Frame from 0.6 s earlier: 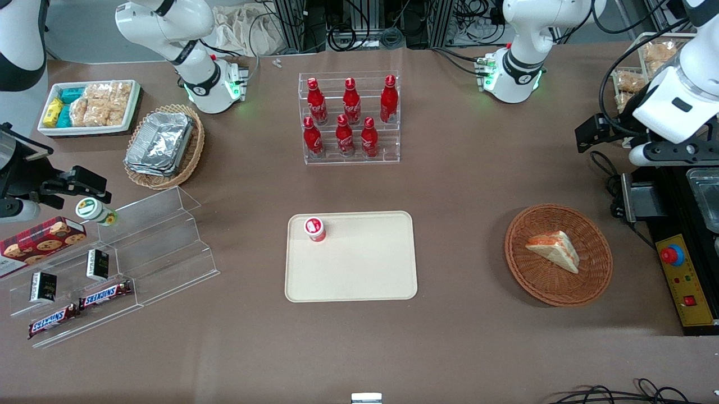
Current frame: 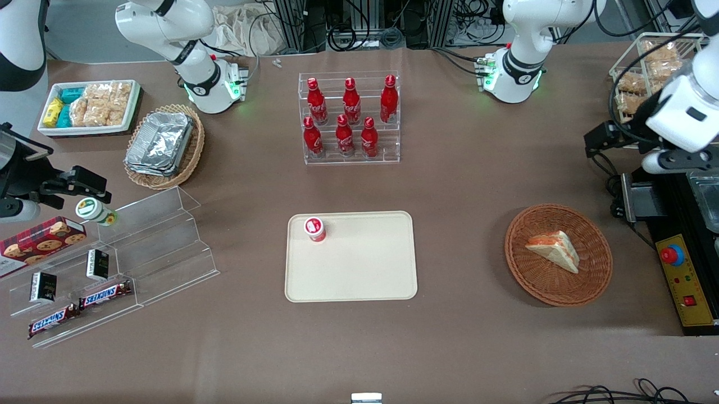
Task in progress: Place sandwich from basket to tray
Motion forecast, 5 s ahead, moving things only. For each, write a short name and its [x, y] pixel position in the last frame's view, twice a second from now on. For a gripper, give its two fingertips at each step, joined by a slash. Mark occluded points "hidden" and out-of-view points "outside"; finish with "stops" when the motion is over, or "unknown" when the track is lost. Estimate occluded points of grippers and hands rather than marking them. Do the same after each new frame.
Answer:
triangular sandwich: [555, 249] [555, 249] [555, 249] [555, 249] [555, 249] [566, 238] [539, 220] [468, 228] [418, 248] [411, 253] [405, 258]
gripper: [587, 156]/[634, 153] [592, 200]/[625, 178] [578, 249]/[596, 220] [565, 258]/[575, 229] [556, 260]/[564, 237] [566, 245]/[572, 235] [536, 216]/[543, 214] [459, 221]/[467, 221] [408, 244]/[415, 243] [404, 255]/[410, 254] [402, 257]/[407, 257]

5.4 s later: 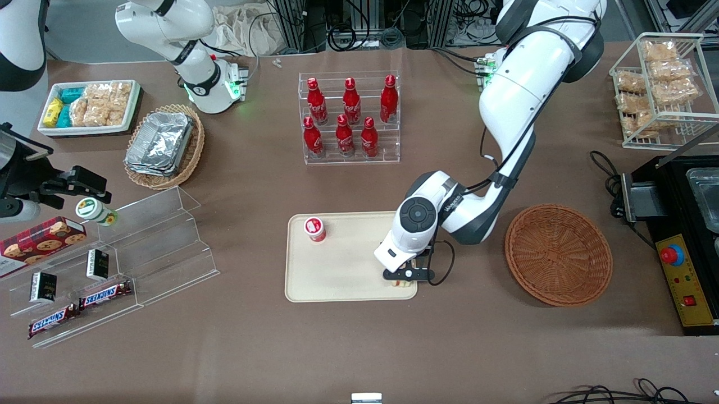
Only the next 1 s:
gripper: [396, 257]/[411, 257] [390, 260]/[421, 260] [442, 254]/[479, 249]

